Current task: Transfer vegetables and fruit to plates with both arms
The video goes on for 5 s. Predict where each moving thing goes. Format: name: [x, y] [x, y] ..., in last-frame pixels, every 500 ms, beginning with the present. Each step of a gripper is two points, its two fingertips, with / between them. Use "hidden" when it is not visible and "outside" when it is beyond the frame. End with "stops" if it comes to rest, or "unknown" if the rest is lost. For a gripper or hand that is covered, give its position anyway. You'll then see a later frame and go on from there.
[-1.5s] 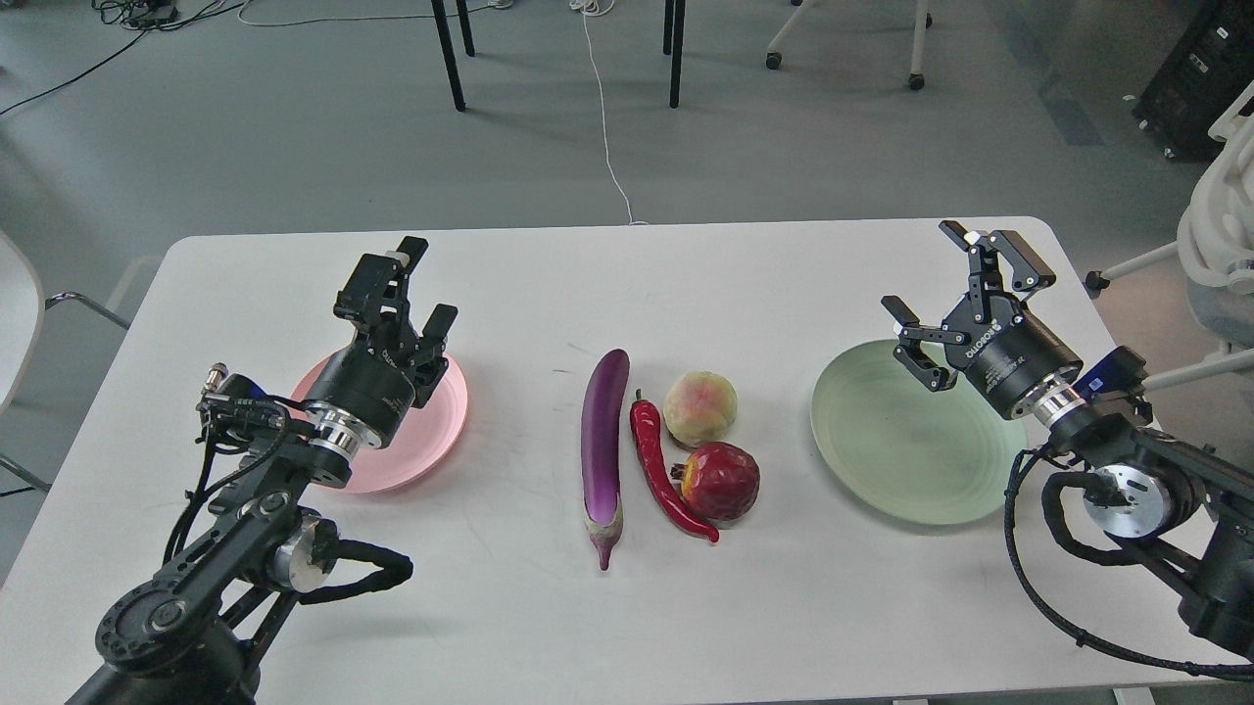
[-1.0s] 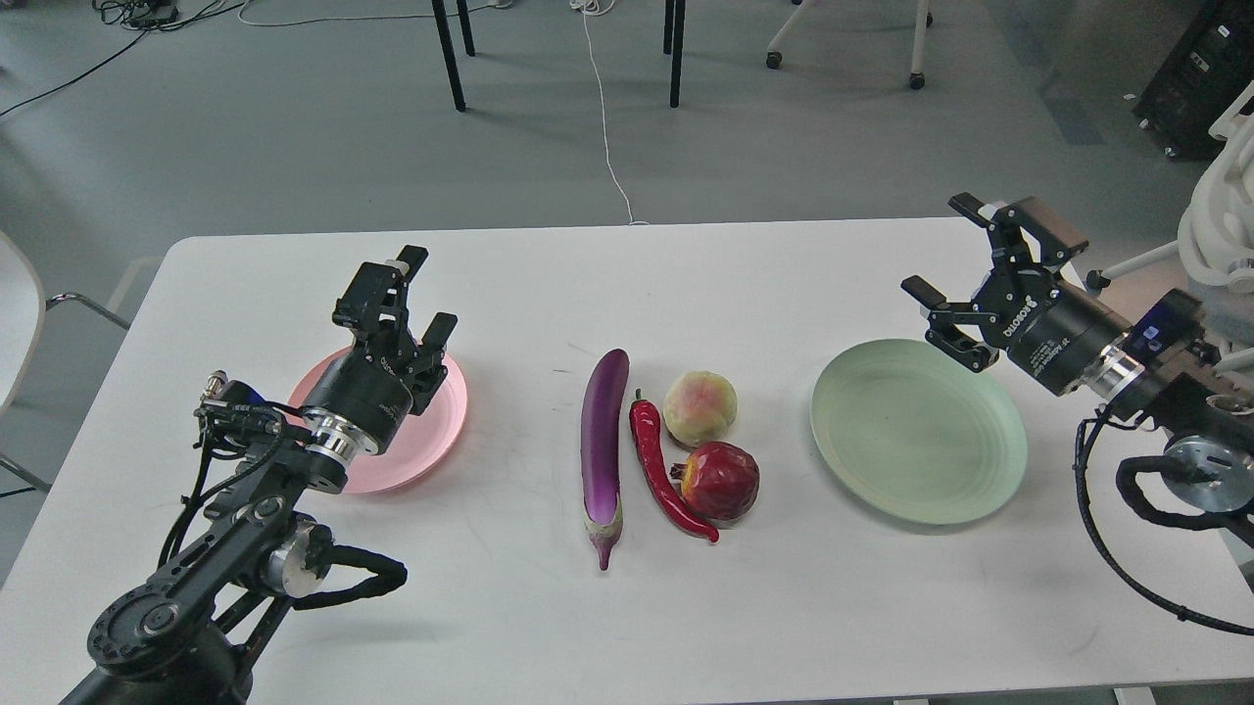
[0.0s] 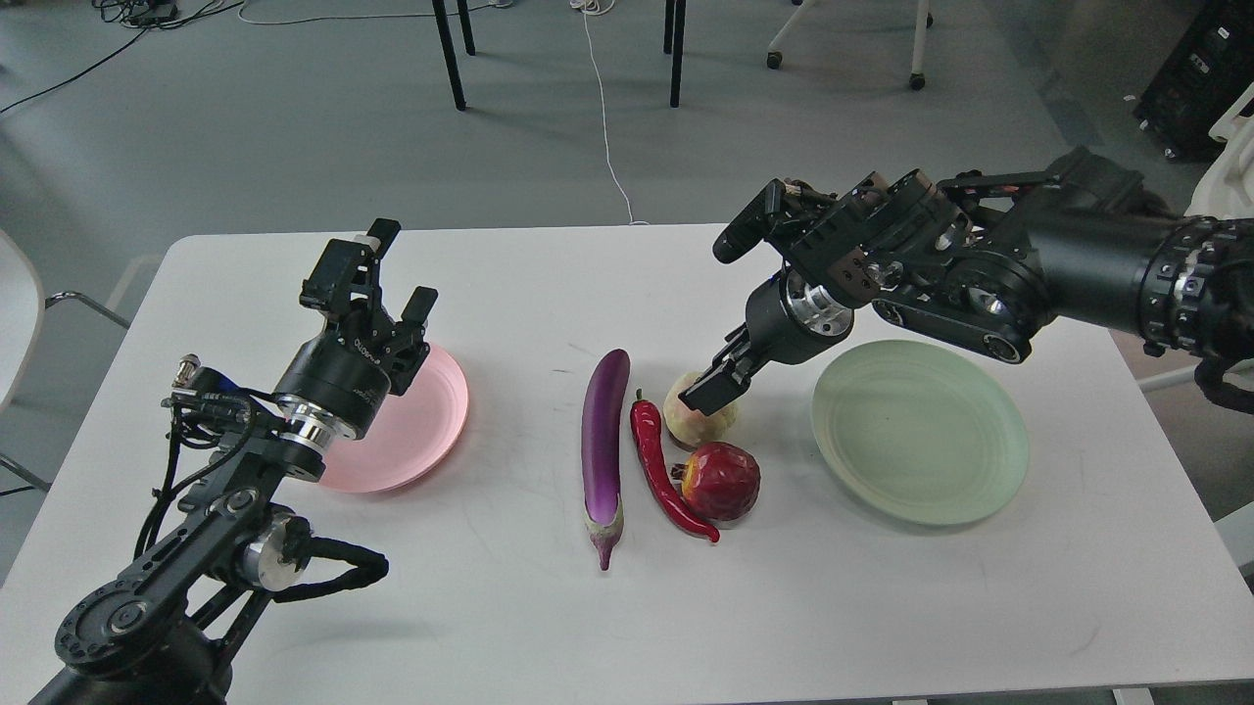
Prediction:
yellow-pink peach: [699, 407] [712, 385] [725, 363] [764, 318] [838, 342] [912, 366] [952, 380] [952, 380] hidden hidden [952, 380]
red pomegranate: [719, 480] [719, 480] [719, 480] [719, 480] [719, 480] [719, 480] [719, 480] [719, 480] [722, 472] [739, 428] [807, 381]
robot's right gripper: [700, 400]/[744, 348] [682, 428]/[721, 373] [702, 422]/[719, 392] [771, 331]/[789, 304] [962, 366]/[985, 338] [953, 391]/[997, 340] [874, 356]/[919, 302] [732, 458]/[765, 397] [705, 504]/[735, 444] [714, 475]/[728, 445] [825, 382]/[843, 352]

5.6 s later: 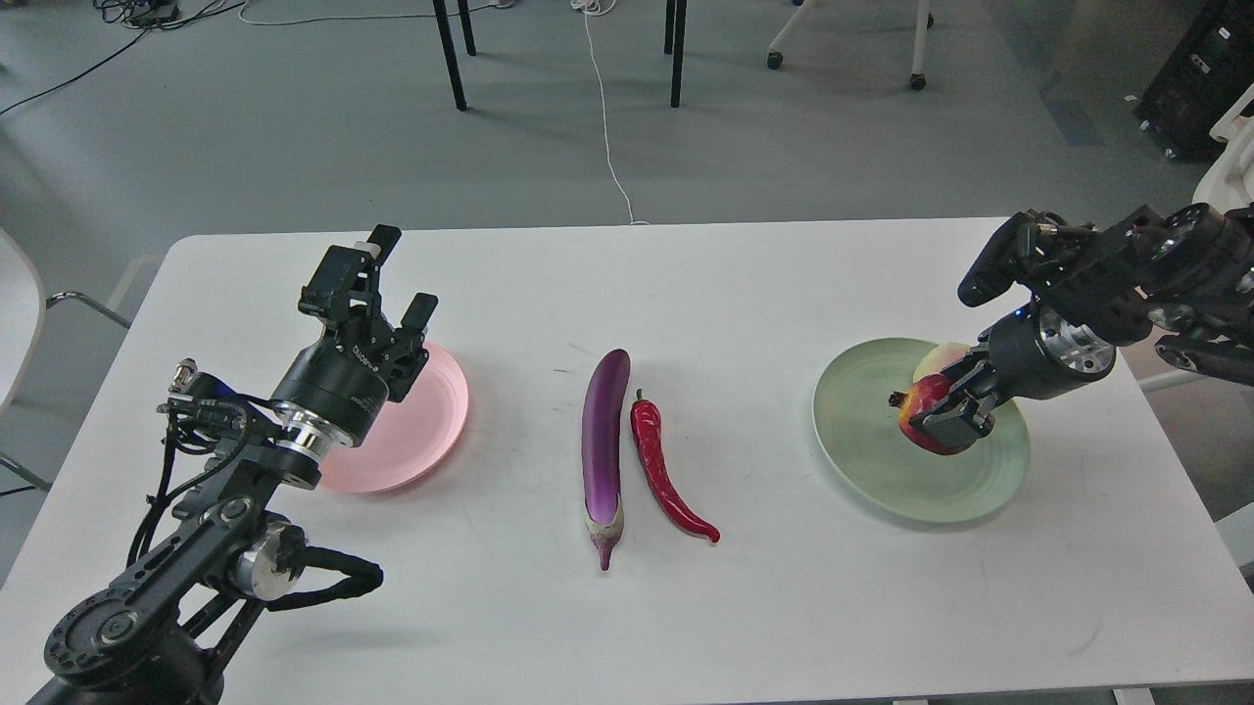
red pomegranate: [940, 413] [985, 446] [993, 446] [984, 447] [980, 438] [972, 435] [976, 437] [984, 441] stops
purple eggplant: [604, 452] [604, 452] [604, 452] [604, 452] [604, 452] [604, 453] [605, 457] [599, 446] [550, 383] [408, 348] [348, 393]
robot's left gripper: [402, 228]/[443, 292] [396, 228]/[435, 292] [546, 271]/[529, 307] [674, 382]/[606, 360] [640, 422]/[576, 389] [620, 447]/[563, 417] [637, 452]/[580, 422] [617, 443]/[602, 436] [578, 364]/[562, 359] [421, 331]/[404, 327] [366, 385]/[342, 379]
robot's right gripper: [931, 437]/[967, 381] [877, 377]/[925, 330] [888, 163]/[869, 243] [1018, 212]/[959, 287] [1025, 214]/[963, 288] [1024, 215]/[962, 289] [1020, 223]/[960, 297] [1019, 225]/[959, 299] stops

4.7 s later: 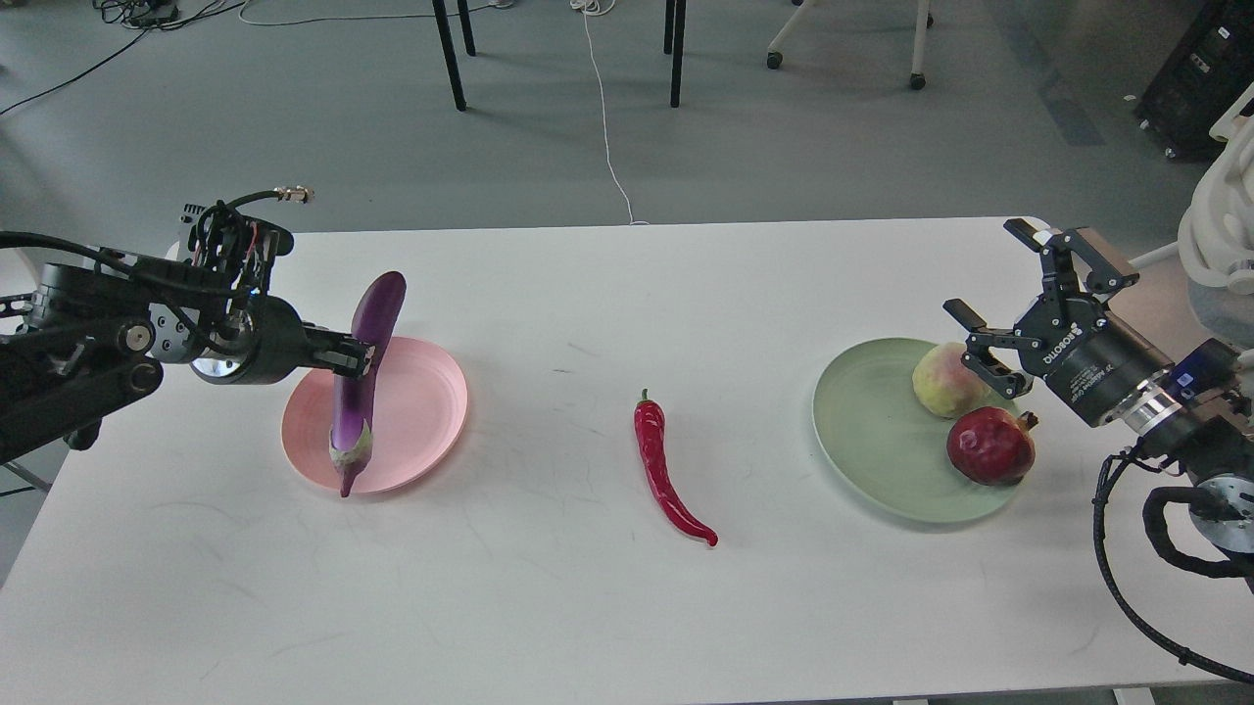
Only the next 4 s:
purple eggplant: [363, 376] [335, 409] [337, 423] stops
red chili pepper: [664, 472] [664, 472] [664, 472] [664, 472] [664, 472] [664, 472] [653, 454] [540, 391] [434, 380]
robot's left gripper: [378, 364]/[361, 359] [368, 394]/[329, 383] [450, 342]/[384, 318] [673, 422]/[603, 395] [690, 454]/[618, 433] [694, 464]/[631, 447] [666, 461]/[653, 457] [597, 350]/[583, 345] [447, 383]/[430, 375]

